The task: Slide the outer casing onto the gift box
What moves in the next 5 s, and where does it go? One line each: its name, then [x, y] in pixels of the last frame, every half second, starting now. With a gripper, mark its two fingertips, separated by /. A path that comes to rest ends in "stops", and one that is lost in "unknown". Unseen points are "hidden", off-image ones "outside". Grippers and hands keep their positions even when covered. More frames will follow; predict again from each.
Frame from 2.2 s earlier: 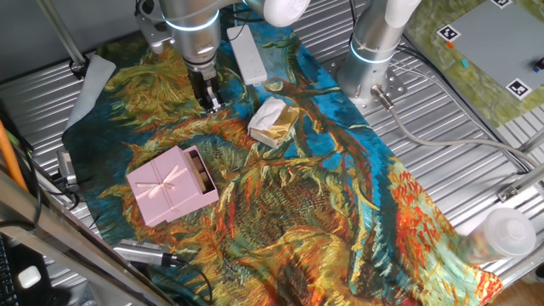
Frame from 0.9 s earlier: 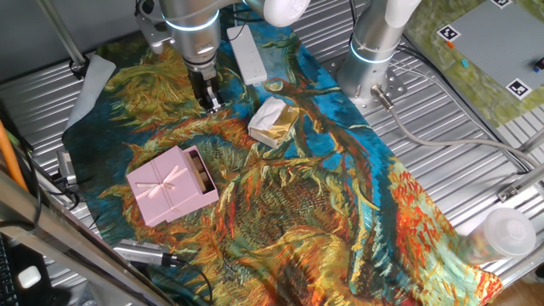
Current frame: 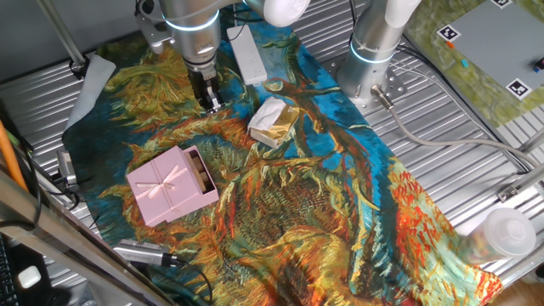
gripper: [210, 113]/[210, 113] [210, 113]/[210, 113] [210, 113]/[210, 113] [210, 113]/[210, 113] [210, 113]/[210, 113] [211, 113]/[211, 113] [208, 113]/[208, 113] [185, 122]/[185, 122] [164, 133]/[164, 133] [151, 142]/[151, 142] [151, 148]/[151, 148]

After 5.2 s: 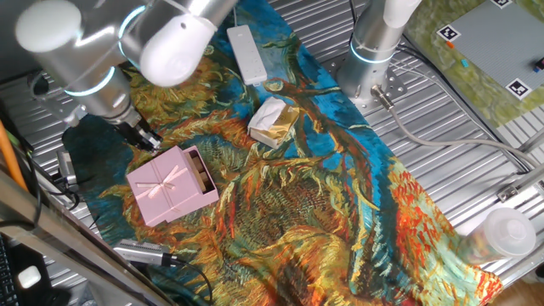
gripper: [154, 152]/[154, 152] [156, 158]/[156, 158] [155, 159]/[155, 159] [155, 158]/[155, 158] [155, 158]/[155, 158] [155, 158]/[155, 158] [155, 159]/[155, 159] [154, 159]/[154, 159] [139, 167]/[139, 167] [147, 170]/[147, 170] [144, 176]/[144, 176]

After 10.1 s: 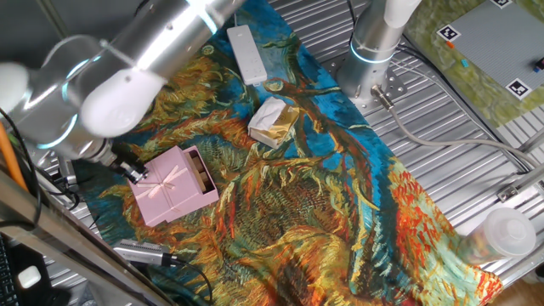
gripper: [148, 175]/[148, 175] [153, 178]/[153, 178] [156, 176]/[156, 176] [155, 173]/[155, 173] [159, 167]/[159, 167] [155, 164]/[155, 164] [161, 159]/[161, 159] [159, 160]/[159, 160] [160, 159]/[160, 159] [157, 158]/[157, 158] [152, 154]/[152, 154]

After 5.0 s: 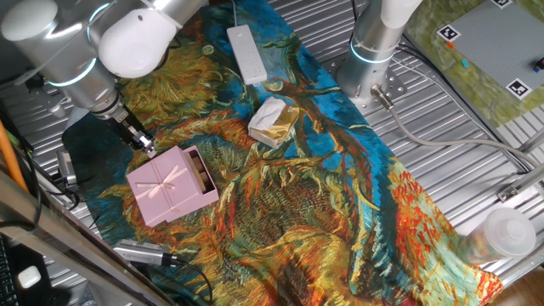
gripper: [152, 154]/[152, 154] [154, 155]/[154, 155] [156, 157]/[152, 153] [159, 157]/[155, 154] [163, 156]/[159, 153] [166, 156]/[162, 152] [168, 155]/[164, 152] [168, 155]/[164, 151] [163, 155]/[159, 151] [153, 158]/[148, 155] [153, 158]/[149, 154]

